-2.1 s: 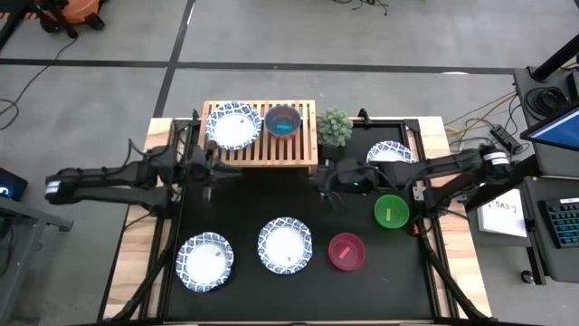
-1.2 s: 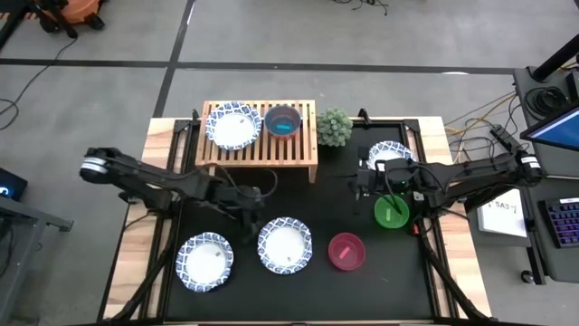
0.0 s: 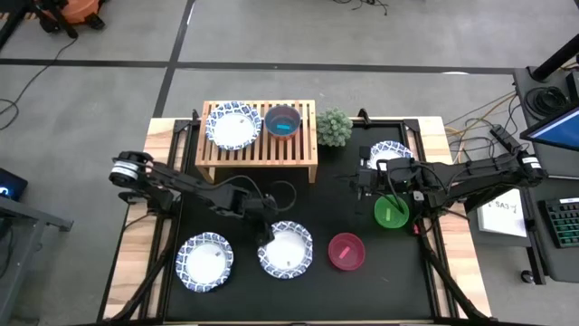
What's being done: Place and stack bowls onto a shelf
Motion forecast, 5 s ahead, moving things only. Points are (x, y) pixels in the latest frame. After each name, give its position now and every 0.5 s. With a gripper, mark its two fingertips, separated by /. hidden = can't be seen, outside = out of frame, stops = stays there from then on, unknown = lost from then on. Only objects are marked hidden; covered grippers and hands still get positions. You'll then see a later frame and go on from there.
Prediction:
blue patterned paper bowl: (285, 250) (282, 252) (281, 239) (259, 164) (235, 119) (235, 120) (235, 124) (235, 126) stops
left gripper: (272, 240)/(261, 248) (268, 246)/(263, 251) (263, 234)/(258, 239) (239, 168)/(234, 173) (216, 125)/(212, 129) (218, 120)/(214, 123) (217, 118)/(213, 120) (220, 118)/(214, 120) (226, 123)/(214, 125) (232, 135)/(223, 138) (249, 157)/(247, 164)

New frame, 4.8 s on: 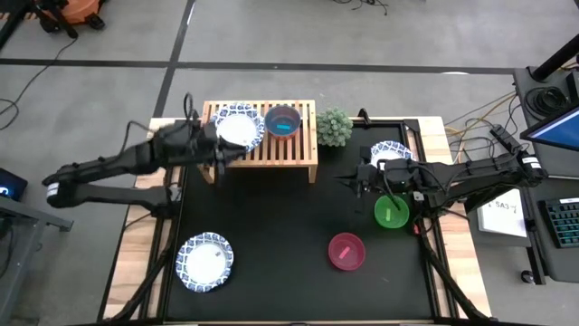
green plastic bowl: (392, 212) (392, 212) (392, 212) (392, 212) (392, 212) (381, 205) (367, 196) (349, 177) (313, 126) (295, 111) (288, 116)
left gripper: (247, 149)/(244, 156) (252, 169)/(251, 175) (252, 171)/(251, 176) (252, 172)/(252, 177) (252, 173)/(252, 177) (251, 172)/(250, 177) (250, 171)/(249, 176) (248, 169)/(247, 174) (244, 169)/(243, 174) stops
right gripper: (334, 177)/(334, 180) (338, 186)/(338, 189) (367, 185)/(361, 188) (374, 197)/(364, 200) (378, 208)/(369, 210) (371, 206)/(364, 208) (361, 200)/(356, 203) (347, 185)/(344, 188) (311, 139)/(309, 143) (292, 126)/(290, 131) (288, 129)/(286, 134)

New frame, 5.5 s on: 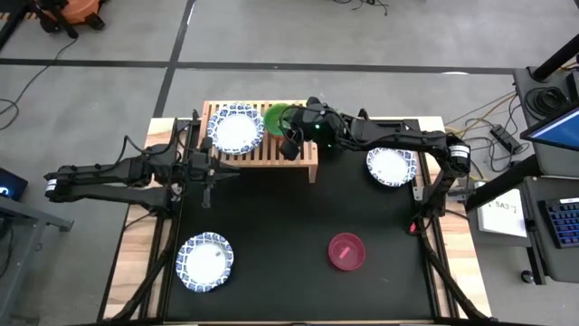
left gripper: (241, 169)/(240, 174) (241, 170)/(240, 175) (242, 172)/(242, 177) (249, 182)/(248, 186) (251, 196)/(245, 202) (243, 227)/(234, 239) (234, 259)/(230, 266) (223, 272)/(230, 280) (218, 275)/(226, 284) stops
right gripper: (283, 132)/(282, 137) (281, 133)/(279, 142) (281, 162)/(280, 171) (298, 170)/(299, 178) (313, 176)/(314, 184) stops

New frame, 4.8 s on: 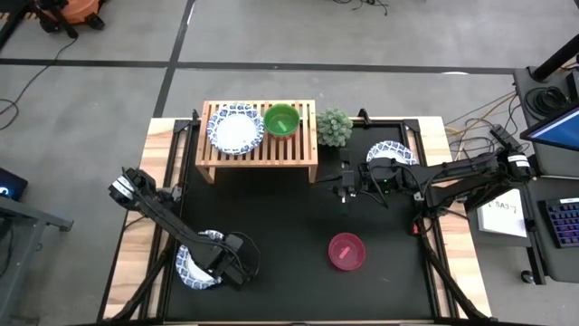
blue patterned paper bowl: (204, 259) (214, 259) (254, 203) (251, 140) (242, 131) (233, 121) (233, 123) stops
left gripper: (219, 278)/(223, 282) (222, 278)/(225, 282) (236, 216)/(238, 221) (242, 158)/(243, 163) (242, 148)/(245, 153) (242, 139)/(246, 142) (240, 121)/(244, 120) (237, 112)/(240, 109) (234, 114)/(242, 108) (239, 136)/(246, 131) (247, 169)/(250, 169)

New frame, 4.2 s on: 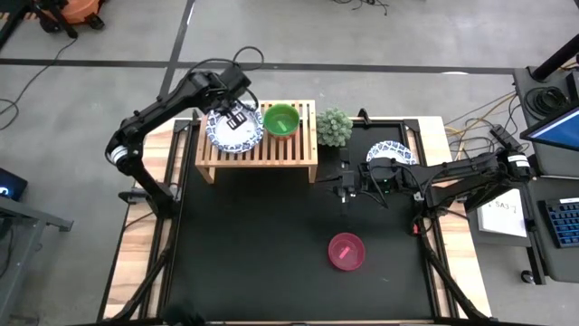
pink plastic bowl: (346, 252) (346, 252) (346, 252) (346, 252) (346, 252) (346, 252) (345, 253) (344, 253) (321, 248) (291, 194) (292, 120)
left gripper: (233, 116)/(243, 109) (242, 149)/(248, 146) (251, 182)/(252, 184) (260, 216)/(256, 221) (252, 210)/(251, 216) (244, 204)/(243, 207) stops
right gripper: (315, 180)/(316, 187) (315, 181)/(316, 187) (314, 183)/(316, 188) (314, 184)/(316, 189) (332, 191)/(333, 198) (340, 237)/(334, 231) (342, 240)/(338, 235) (343, 243)/(341, 238) (327, 236)/(325, 232) (306, 182)/(304, 178) (307, 114)/(309, 110)

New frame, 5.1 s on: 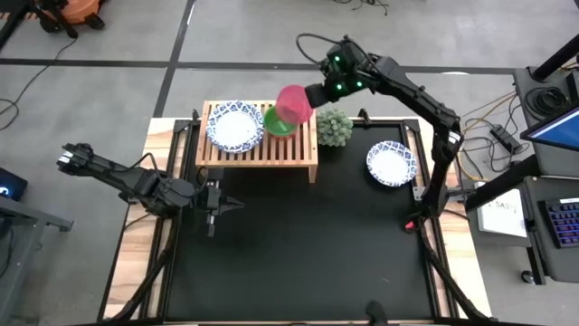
pink plastic bowl: (294, 105) (291, 110) (287, 114) (284, 119) stops
blue patterned paper bowl: (392, 164) (392, 164) (392, 164) (392, 164) (392, 164) (392, 164) (392, 164) (392, 164) (385, 168) (349, 191) (299, 224)
left gripper: (245, 204)/(244, 207) (245, 204)/(244, 207) (245, 204)/(244, 207) (244, 204)/(243, 207) (247, 205)/(246, 208) (248, 205)/(248, 209) (250, 205)/(249, 208) (250, 205)/(249, 208) (251, 204)/(250, 208) (259, 202)/(258, 211) (278, 208)/(277, 223)
right gripper: (308, 100)/(311, 96) (300, 109)/(304, 109) (292, 118)/(297, 123) (284, 128)/(290, 136) (305, 164)/(310, 171) (350, 168)/(347, 174) (368, 174)/(358, 181) (376, 175)/(366, 181) (374, 182)/(371, 185) (359, 205)/(357, 209) (317, 228)/(315, 233)

